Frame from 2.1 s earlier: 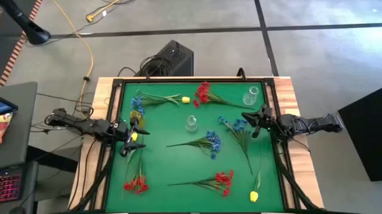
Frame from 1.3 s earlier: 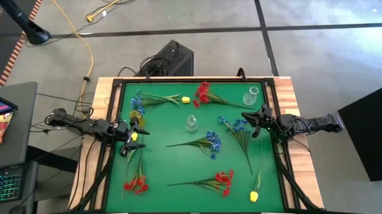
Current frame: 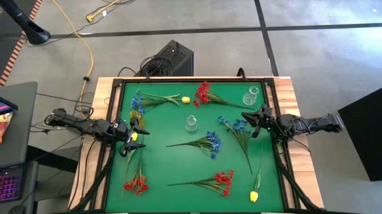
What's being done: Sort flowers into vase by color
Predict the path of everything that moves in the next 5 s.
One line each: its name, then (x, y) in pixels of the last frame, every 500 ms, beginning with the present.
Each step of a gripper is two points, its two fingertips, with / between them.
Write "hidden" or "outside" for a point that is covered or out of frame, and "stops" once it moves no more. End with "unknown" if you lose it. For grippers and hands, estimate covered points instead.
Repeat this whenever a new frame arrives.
robot's left gripper: (150, 135)/(146, 146) (150, 133)/(147, 144) (150, 133)/(147, 144) (150, 132)/(147, 141) (147, 120)/(147, 131) (156, 119)/(157, 131) (165, 117)/(166, 130) (166, 119)/(166, 131) (166, 122)/(165, 134) (165, 124)/(164, 136) (165, 126)/(163, 138)
robot's right gripper: (242, 115)/(242, 114) (242, 115)/(242, 114) (242, 115)/(242, 114) (242, 113)/(242, 112) (244, 110)/(245, 108) (240, 110)/(242, 105) (235, 123)/(238, 118) (245, 138)/(250, 135) (246, 149)/(254, 144) (243, 152)/(251, 147) (239, 155)/(247, 151)

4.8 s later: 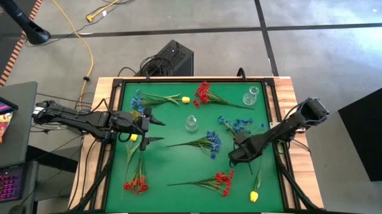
blue flower bunch: (240, 133) (240, 133) (239, 133) (236, 133) (231, 124) (226, 102) (209, 87) (187, 87) (200, 86) (198, 86) (196, 86)
robot's right gripper: (240, 154)/(248, 150) (239, 154)/(247, 150) (241, 154)/(249, 150) (243, 154)/(245, 153) (241, 146)/(241, 146) (232, 119)/(232, 119) (208, 108)/(208, 108) (185, 109)/(185, 109) (194, 104)/(194, 104) stops

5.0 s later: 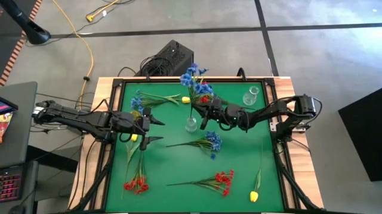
blue flower bunch: (196, 86) (197, 96) (198, 105) (198, 113) stops
blue flower bunch: (204, 143) (204, 143) (204, 143) (204, 143) (204, 143) (204, 143) (204, 143) (204, 143) (203, 143) (203, 142) (194, 152)
robot's left gripper: (164, 125)/(163, 137) (164, 125)/(163, 137) (164, 125)/(163, 137) (164, 126)/(163, 138) (169, 139)/(167, 151) (182, 146)/(181, 157) (186, 136)/(187, 147) (184, 141)/(184, 150) (184, 145)/(184, 145) (182, 141)/(182, 141) (172, 141)/(172, 141)
robot's right gripper: (191, 105)/(191, 104) (190, 111)/(191, 110) (191, 115)/(193, 112) (199, 124)/(203, 116) (211, 141)/(214, 133) (208, 151)/(213, 143) stops

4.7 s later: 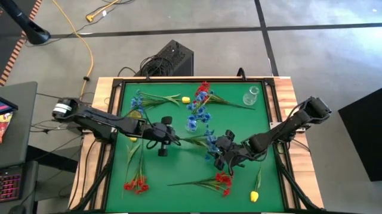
blue flower bunch: (202, 141) (189, 160) (176, 178) (172, 140) (168, 103) (165, 75) (165, 89) (164, 102) (168, 115) (173, 118) (177, 109)
robot's left gripper: (178, 139)/(178, 139) (168, 148)/(168, 148) (164, 155)/(164, 155) (165, 123)/(165, 123) (169, 103)/(169, 103) (173, 94)/(173, 94) (184, 96)/(184, 96) (177, 106)/(177, 106) (165, 130)/(165, 130) (169, 128)/(169, 128) (173, 121)/(173, 121)
robot's right gripper: (207, 152)/(211, 143) (207, 153)/(211, 143) (207, 153)/(211, 144) (206, 153)/(210, 144) (205, 151)/(210, 142) (205, 150)/(209, 141) (205, 150)/(209, 141) (202, 154)/(206, 145) (195, 169)/(195, 155) (187, 137)/(190, 123) (182, 119)/(186, 107)

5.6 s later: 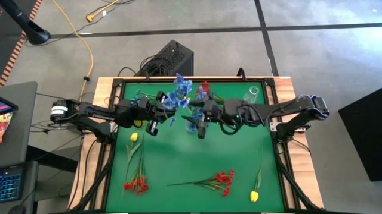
blue flower bunch: (179, 99) (183, 95) (187, 93) (185, 97) (184, 93) (182, 90) (180, 88) (176, 92) (175, 92) (175, 90) (174, 87)
robot's left gripper: (175, 112)/(175, 112) (177, 108)/(177, 108) (179, 108)/(179, 108) (179, 109)/(179, 111) (174, 105)/(173, 113) (172, 104)/(172, 111) (178, 95)/(178, 102) (180, 95)/(179, 102) (181, 96)/(181, 102) (181, 99)/(181, 100) (181, 95)/(181, 96)
robot's right gripper: (181, 114)/(185, 102) (180, 109)/(183, 97) (180, 104)/(182, 93) (181, 102)/(181, 101) (195, 101)/(195, 100) (189, 90)/(189, 89) (178, 92)/(178, 91) (177, 95)/(177, 94) (175, 96)/(176, 95) (176, 98)/(177, 95) (191, 106)/(194, 97)

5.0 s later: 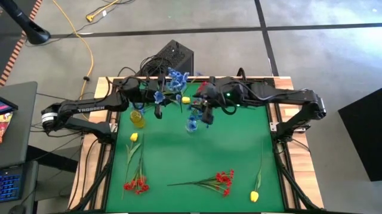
blue flower bunch: (174, 87) (164, 93) (169, 101) (172, 101) (174, 101) (178, 101) (181, 100) (185, 100) (186, 101) (185, 104) (183, 108)
robot's left gripper: (181, 95)/(181, 96) (174, 101)/(174, 101) (180, 107)/(180, 107) (182, 106)/(182, 107) (182, 105)/(182, 106) (188, 107)/(188, 107) (188, 107)/(188, 108) (193, 109)/(192, 110) (190, 108)/(190, 109) (191, 111)/(190, 112) (188, 114)/(187, 114)
robot's right gripper: (191, 106)/(194, 97) (210, 120)/(213, 110) (218, 132)/(222, 123) (220, 135)/(224, 127) stops

